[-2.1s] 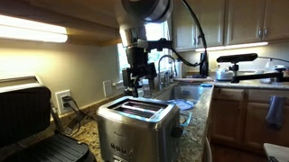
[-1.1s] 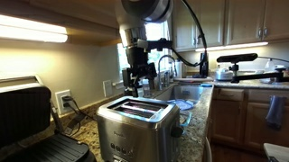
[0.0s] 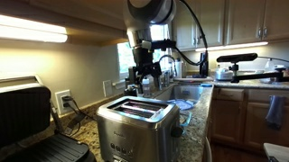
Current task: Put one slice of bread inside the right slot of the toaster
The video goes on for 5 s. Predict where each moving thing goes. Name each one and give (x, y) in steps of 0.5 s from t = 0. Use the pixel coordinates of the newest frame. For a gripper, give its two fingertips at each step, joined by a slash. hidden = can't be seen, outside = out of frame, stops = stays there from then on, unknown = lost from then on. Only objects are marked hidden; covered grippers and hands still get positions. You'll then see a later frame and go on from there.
gripper: (157, 87)/(142, 94) (160, 83)/(145, 89) (170, 80)/(154, 85) (178, 81)/(163, 86) (183, 85)/(168, 91) (182, 89)/(169, 95) (181, 91)/(168, 96) (181, 96)/(168, 101) (184, 99)/(172, 105) (185, 102)/(174, 108) (184, 106)/(175, 113)

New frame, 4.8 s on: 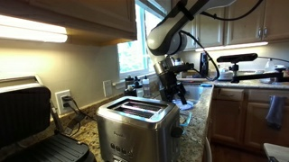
gripper: (185, 104)/(175, 111) (181, 107)/(172, 114) (176, 109)/(167, 116) (175, 111)/(166, 118) (175, 111)/(166, 118) (177, 112)/(167, 119) (178, 112)/(169, 119) (178, 113)/(170, 119) (177, 112)/(168, 119) (176, 112)/(167, 119) (177, 114)/(168, 121)

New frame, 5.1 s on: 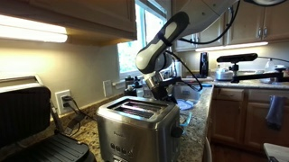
slice of bread: hidden hidden hidden hidden (158, 103) (156, 95) (156, 89) (156, 87) (155, 87) stops
gripper: (177, 115)/(169, 122) (176, 118)/(172, 121) (174, 118)/(173, 119) (166, 109)/(165, 110) (161, 99)/(159, 100) (159, 92)/(157, 92) (158, 84)/(157, 85) (159, 83)/(157, 84) (158, 83)/(156, 83) (155, 81)/(153, 82) (156, 80)/(153, 81)

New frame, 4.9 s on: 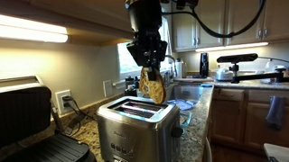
slice of bread: (152, 86) (154, 87) (157, 87) (158, 85) (160, 84) (159, 85) (158, 87) (154, 90) (148, 89) (146, 91) (146, 93)
gripper: (155, 80)/(152, 81) (157, 82)/(154, 83) (159, 80)/(157, 81) (162, 79)/(159, 80) (163, 79)/(161, 80) (163, 80)/(161, 81) (161, 82)/(158, 83) (155, 85)/(153, 86) (150, 85)/(148, 86) (148, 87)/(146, 88) (148, 89)/(146, 90)

